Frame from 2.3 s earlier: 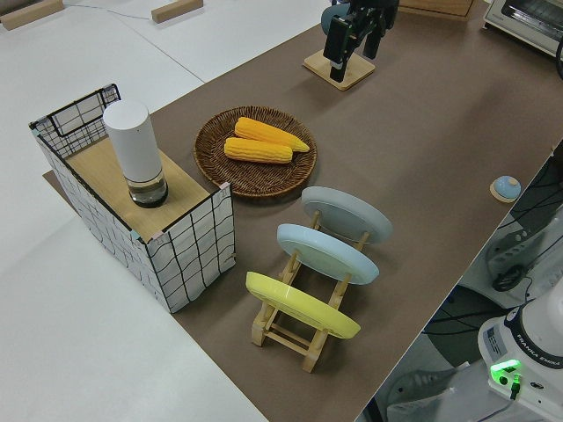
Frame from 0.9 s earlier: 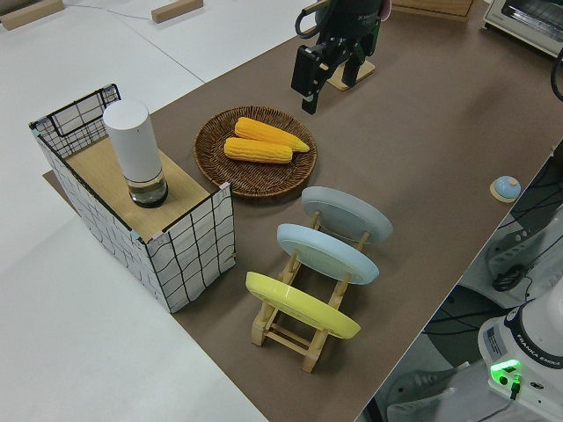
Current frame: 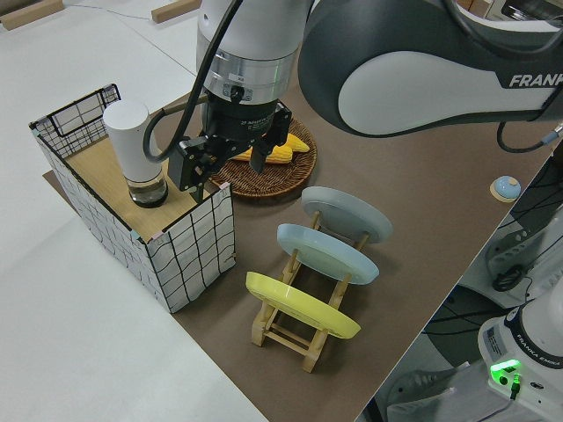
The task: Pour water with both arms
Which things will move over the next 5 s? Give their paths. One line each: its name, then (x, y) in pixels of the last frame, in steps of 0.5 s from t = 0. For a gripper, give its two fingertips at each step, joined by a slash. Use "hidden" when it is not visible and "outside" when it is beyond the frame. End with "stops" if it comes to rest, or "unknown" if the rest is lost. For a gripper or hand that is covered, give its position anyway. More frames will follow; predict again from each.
white and clear water bottle: (136, 154) (136, 154) (136, 154) (136, 154) (136, 154) (136, 153) (136, 152) (135, 146) (133, 134) (131, 123) (150, 98)
robot's left gripper: (258, 170)/(201, 198) (198, 150)/(142, 185) (173, 145)/(126, 179) (169, 133)/(122, 165) (163, 145)/(119, 176) (155, 145)/(120, 170) (151, 148)/(121, 169) (149, 148)/(119, 169) (143, 145)/(113, 166) (140, 122)/(110, 144) (157, 97)/(127, 121)
robot's right gripper: outside (447, 1)/(438, 14) outside/(412, 11) outside/(392, 6) outside/(385, 1) outside outside outside outside outside outside

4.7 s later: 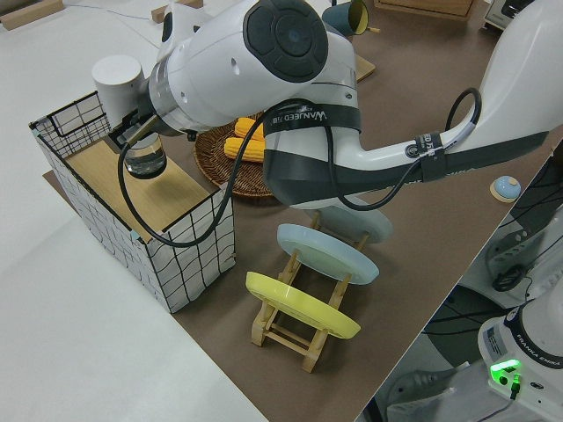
white and clear water bottle: (130, 117) (167, 82) (202, 59) (238, 54) (279, 57) (324, 65) (364, 74) (373, 85) (381, 94) (390, 96) (399, 98)
pink mug: hidden hidden hidden hidden hidden hidden (396, 103) (386, 117) (377, 129) stops
robot's left gripper: (144, 115)/(115, 138) (174, 78)/(145, 102) (220, 53)/(195, 76) (271, 54)/(249, 74) (320, 54)/(303, 73) (353, 65)/(339, 83) (370, 75)/(358, 93) (380, 89)/(368, 107) (386, 96)/(374, 113) (390, 101)/(379, 117) (408, 97)/(396, 112)
robot's right gripper: outside outside outside (458, 5)/(458, 5) (458, 34)/(457, 34) (440, 67)/(439, 67) (420, 97)/(419, 97) (413, 114)/(412, 114) (410, 115)/(402, 112) (413, 118)/(398, 113) (430, 85)/(400, 75)

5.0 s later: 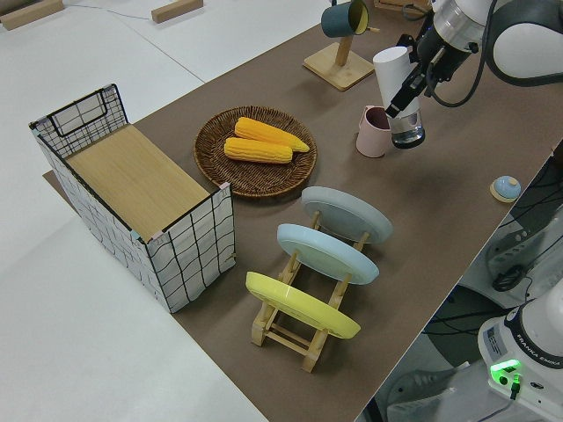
white and clear water bottle: (399, 98) (422, 109) (431, 118) (432, 126) (433, 133) (432, 133) (431, 131) (429, 129) (427, 126) (423, 118) (419, 111)
robot's left gripper: (408, 97)/(396, 112) (428, 110)/(415, 123) (437, 122)/(424, 135) (438, 129)/(425, 141) (437, 136)/(424, 148) (438, 134)/(426, 146) (435, 132)/(423, 145) (434, 131)/(421, 143) (433, 127)/(421, 140) (431, 120)/(419, 133) (423, 111)/(413, 125)
robot's right gripper: (430, 85)/(400, 75) (481, 1)/outside outside outside outside outside outside outside stops

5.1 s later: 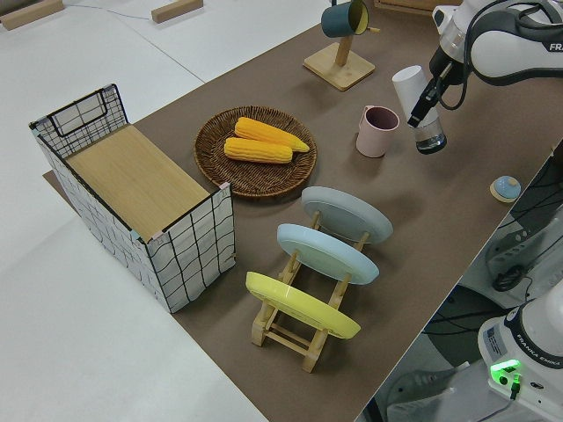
white and clear water bottle: (419, 110) (404, 109) (387, 108) (354, 98) (335, 91) (304, 77) (271, 62) (238, 47) (204, 59) (170, 74) (153, 104)
robot's left gripper: (423, 110)/(413, 125) (421, 112)/(411, 127) (389, 106)/(380, 122) (356, 97)/(348, 114) (336, 91)/(327, 108) (308, 74)/(299, 92) (271, 52)/(258, 69) (232, 55)/(216, 71) (204, 60)/(181, 78) (167, 87)/(138, 108) (152, 129)/(121, 153)

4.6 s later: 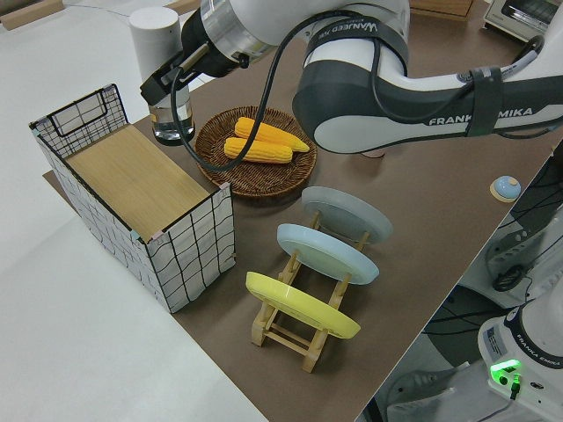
white and clear water bottle: (164, 76) (150, 110) (136, 144) (134, 147) (132, 150) stops
robot's left gripper: (162, 97)/(132, 118) (149, 137)/(119, 161) (152, 141)/(123, 165) (147, 149)/(119, 173) (145, 150)/(117, 173) (150, 142)/(109, 175) (151, 143)/(107, 174) (154, 145)/(111, 177) (162, 141)/(121, 177) (180, 162)/(137, 200) (222, 135)/(181, 171)

